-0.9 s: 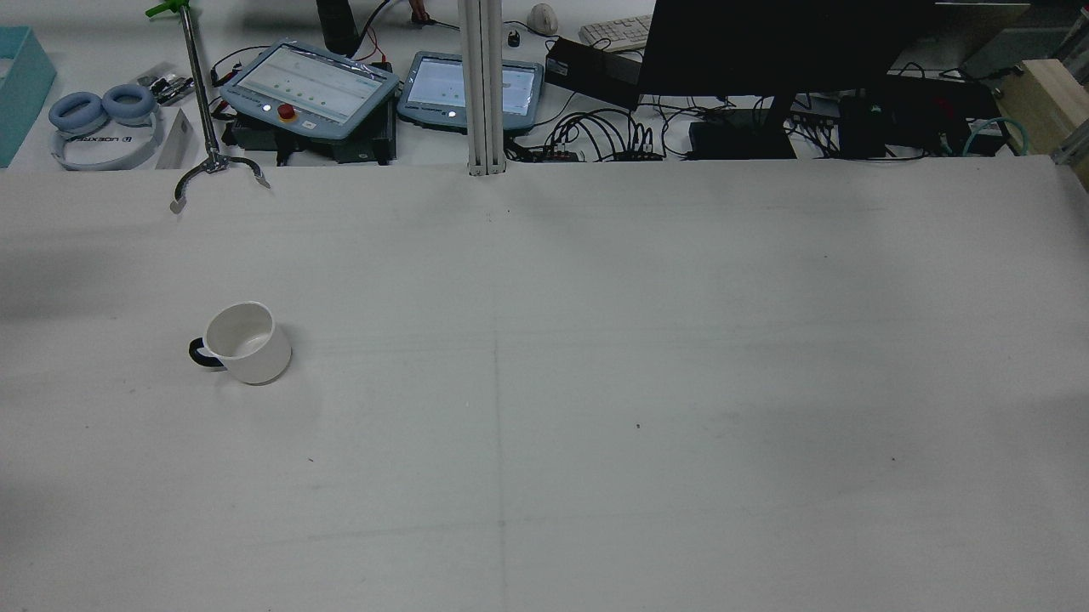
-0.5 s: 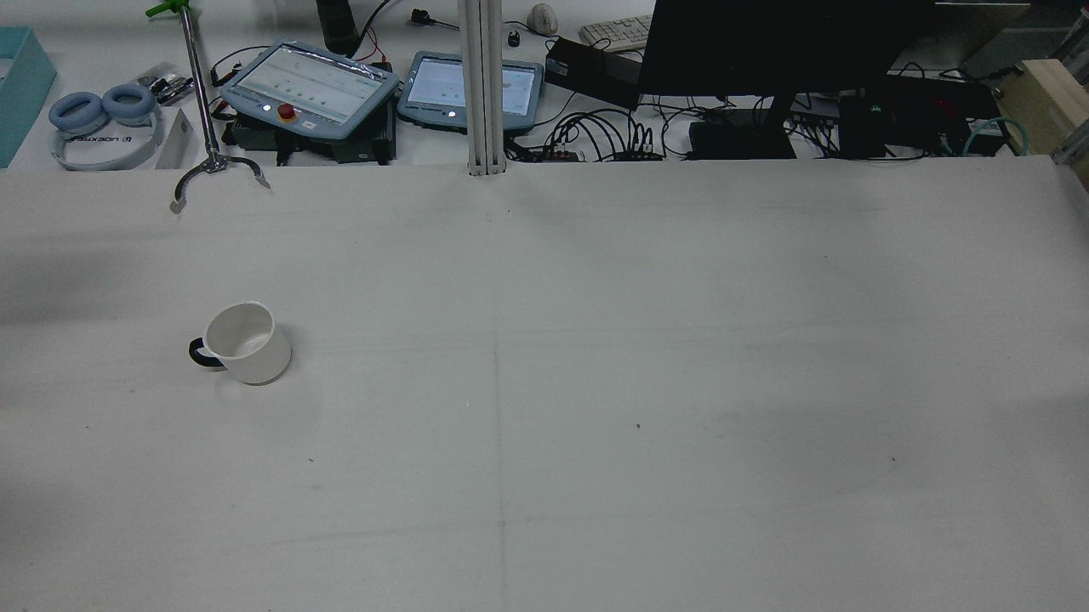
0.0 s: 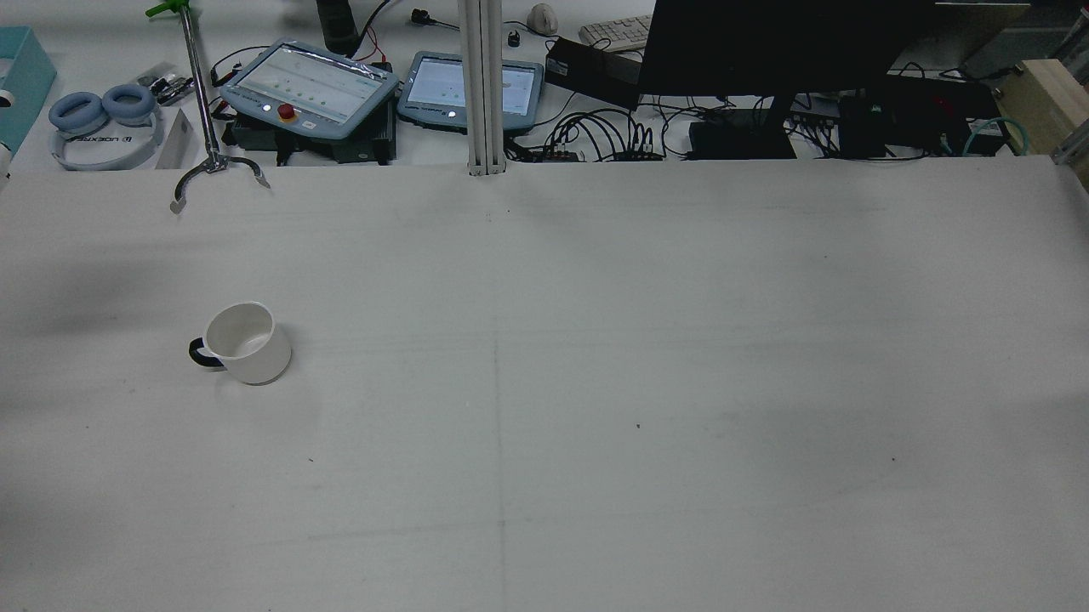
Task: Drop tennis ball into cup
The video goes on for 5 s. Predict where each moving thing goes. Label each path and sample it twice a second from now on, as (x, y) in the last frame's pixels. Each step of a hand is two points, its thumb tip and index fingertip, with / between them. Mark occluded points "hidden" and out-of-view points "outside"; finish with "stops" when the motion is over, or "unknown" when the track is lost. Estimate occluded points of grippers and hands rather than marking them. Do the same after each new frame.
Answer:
yellow tennis ball: hidden hidden (171, 231) (199, 259) (217, 281) (224, 286) (228, 292) (227, 292) (233, 304) (245, 330) (245, 341)
five-fingered robot hand: (7, 156)/(12, 97) (121, 212)/(146, 145) (211, 260)/(250, 188) (238, 288)/(275, 219) (255, 309)/(289, 240) (259, 311)/(294, 246) (261, 310)/(298, 245) (258, 308)/(296, 239) (254, 305)/(293, 235) (239, 291)/(282, 222) (139, 191)/(174, 125)

